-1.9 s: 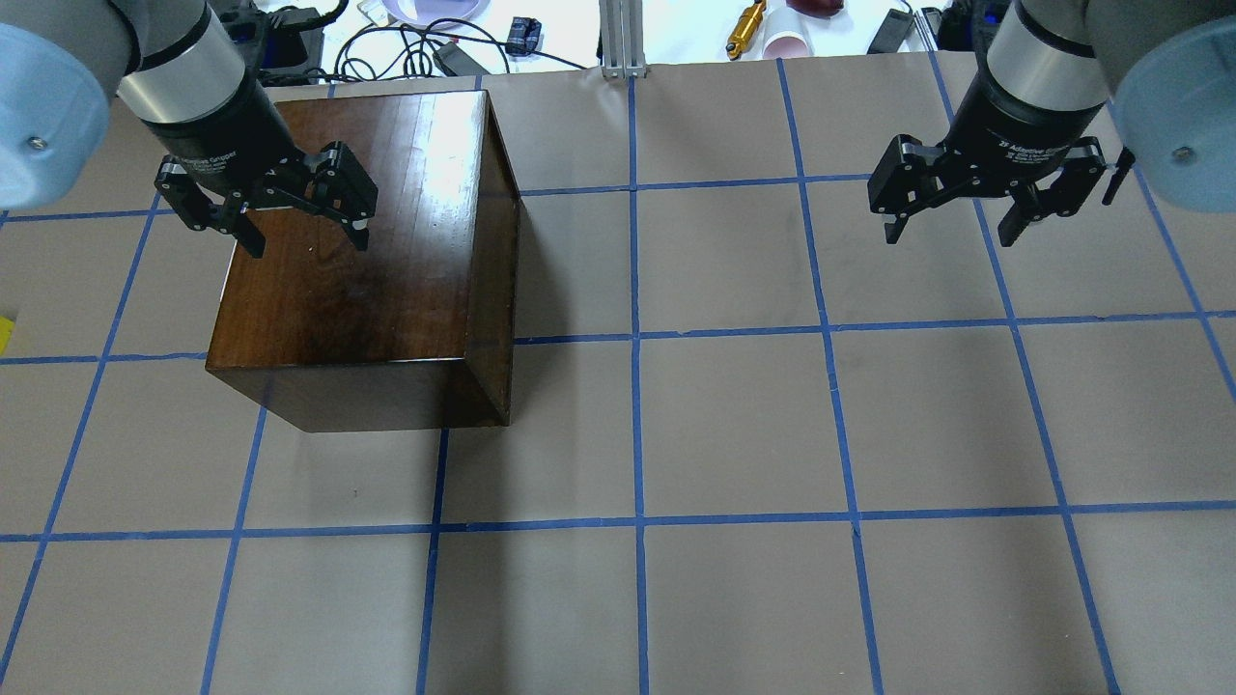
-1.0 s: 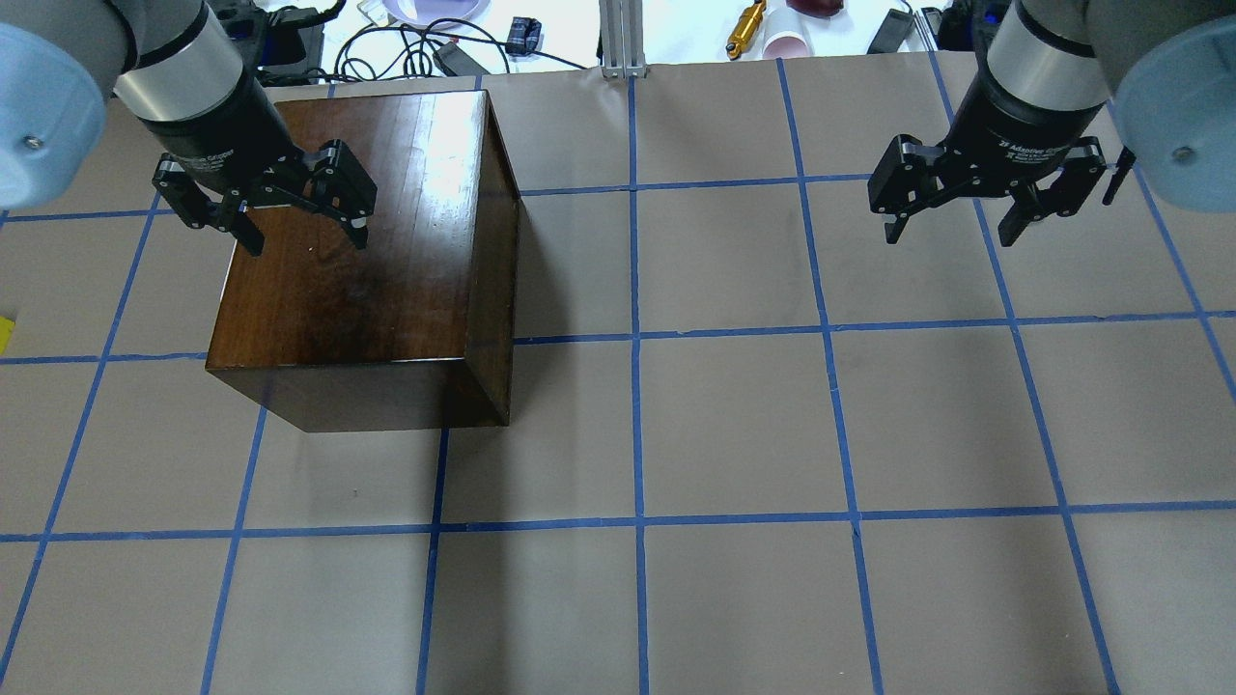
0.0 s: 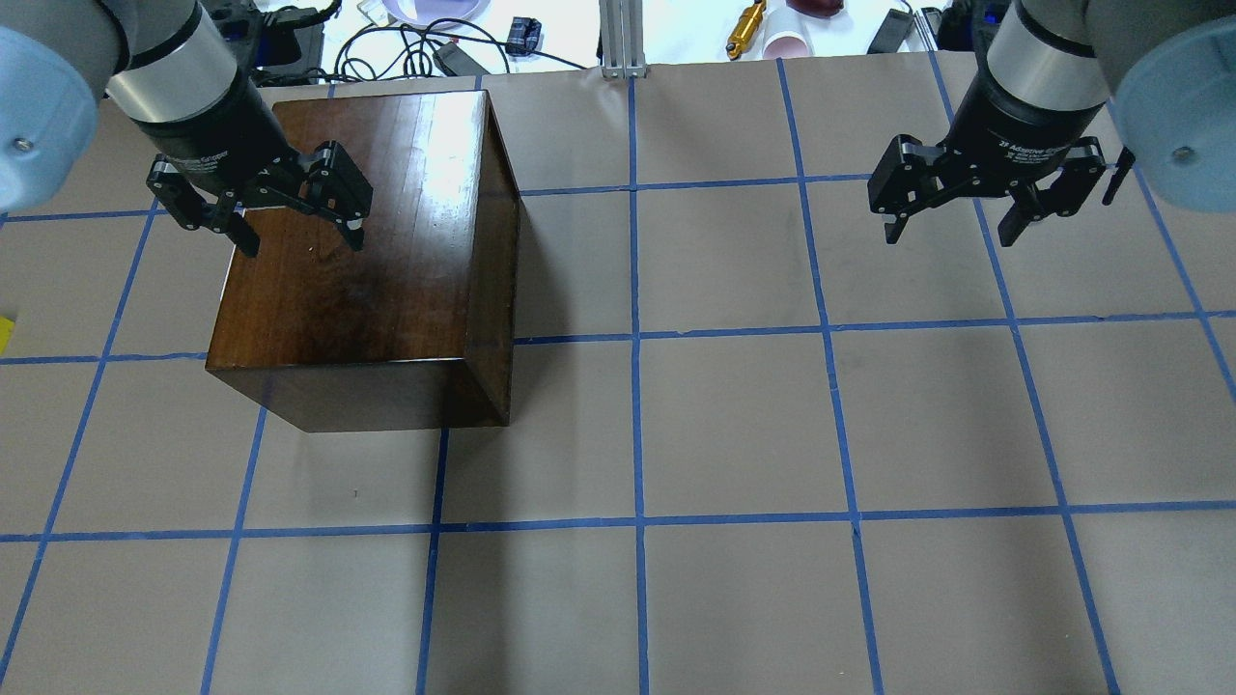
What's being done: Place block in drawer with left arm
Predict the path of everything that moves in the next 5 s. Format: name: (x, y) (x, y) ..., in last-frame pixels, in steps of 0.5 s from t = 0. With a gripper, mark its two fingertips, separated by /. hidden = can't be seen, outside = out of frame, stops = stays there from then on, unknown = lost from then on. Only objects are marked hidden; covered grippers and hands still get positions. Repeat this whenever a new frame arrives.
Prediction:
left gripper: (251, 253)/(357, 245) (251, 253)/(357, 245) (249, 254)/(355, 246) (220, 244)/(326, 234) (148, 237)/(248, 224) (83, 234)/(169, 217) (55, 242)/(131, 232) (100, 253)/(163, 243) (144, 260)/(198, 245) (169, 265)/(219, 245) (188, 264)/(235, 239)

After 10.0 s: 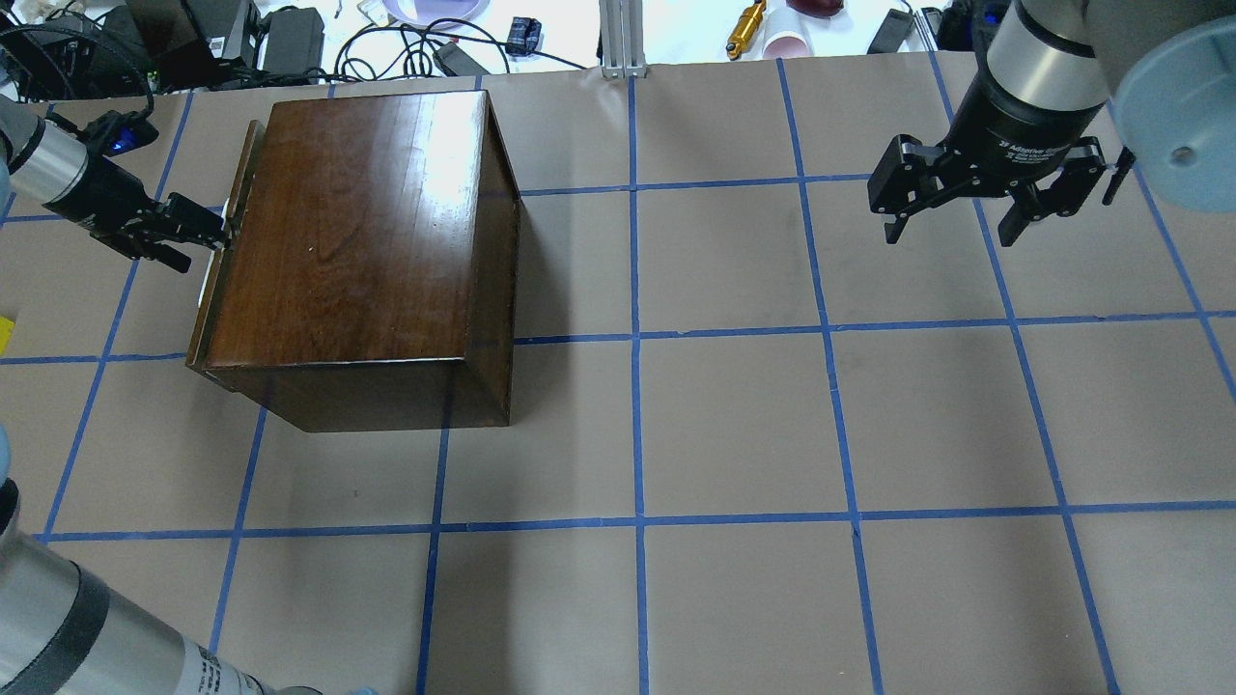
wooden drawer: (226, 251) (224, 253) (219, 254) (216, 255) (213, 256) (210, 258) (206, 257) (199, 256) stops
left gripper: (189, 266)/(226, 243) (184, 263)/(222, 243) (176, 261)/(217, 243) (170, 261)/(213, 243) (165, 256)/(207, 243) (157, 256)/(202, 245) (149, 253)/(196, 244) (142, 250)/(188, 242) (138, 248)/(183, 241) (132, 245)/(179, 239) (126, 243)/(175, 237)

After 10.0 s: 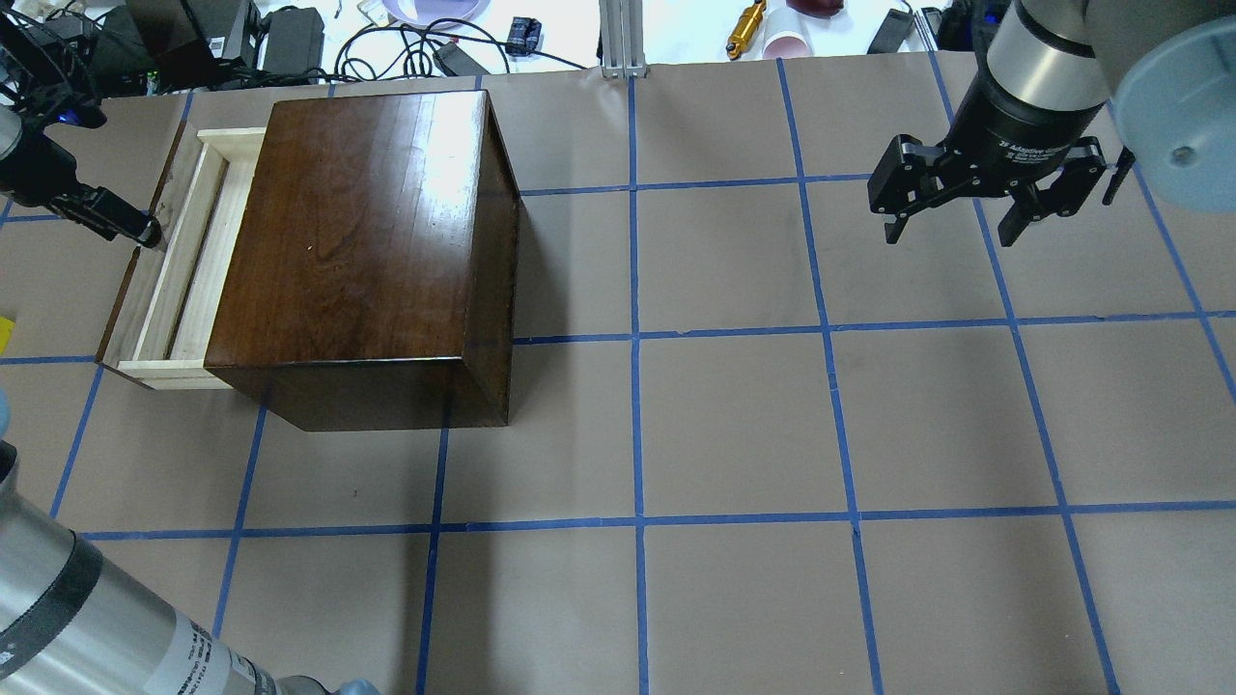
left gripper: (112, 237)/(156, 241) (109, 236)/(153, 241) (105, 234)/(149, 241) (101, 232)/(145, 241) (97, 232)/(146, 243) (88, 230)/(147, 245) (28, 226)/(73, 235) outside outside outside outside

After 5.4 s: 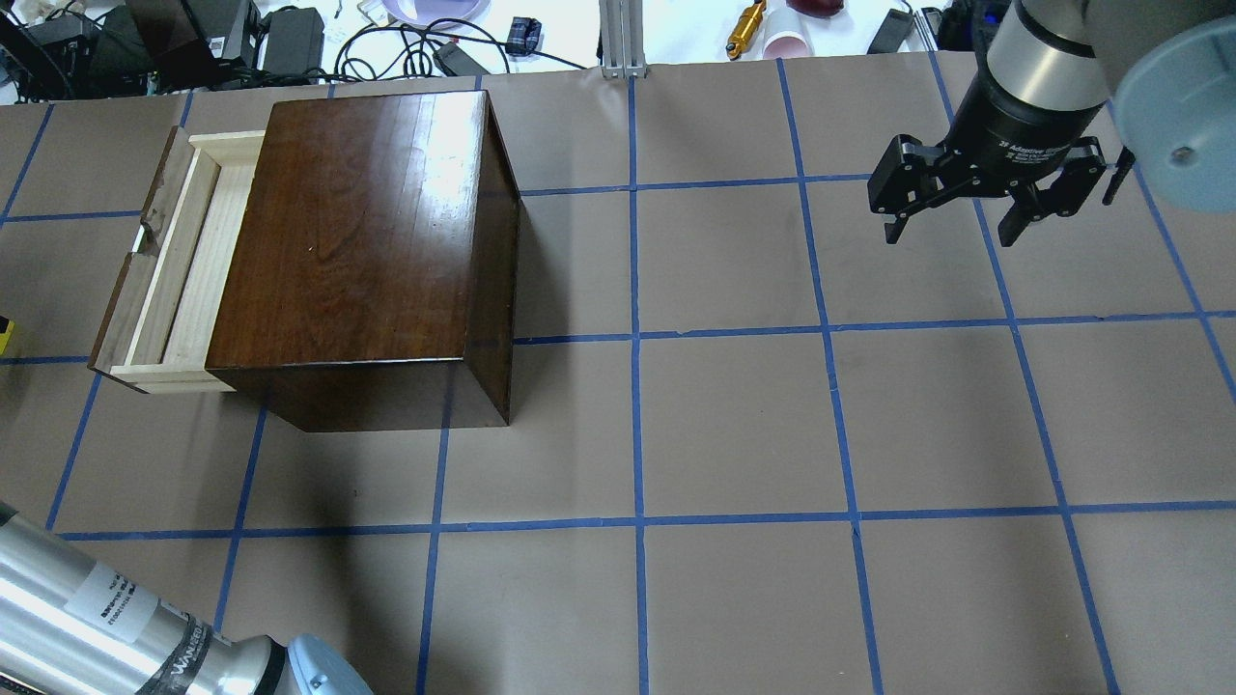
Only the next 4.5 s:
yellow block: (4, 334) hidden hidden hidden (18, 194) (89, 181) (162, 213) (181, 230) (197, 246) (205, 256)
left gripper: (0, 359)/(6, 324) outside outside outside (2, 192)/(27, 189) (43, 165)/(116, 175) (122, 196)/(187, 209) (144, 216)/(206, 228) (161, 233)/(222, 244) (167, 242)/(231, 247)

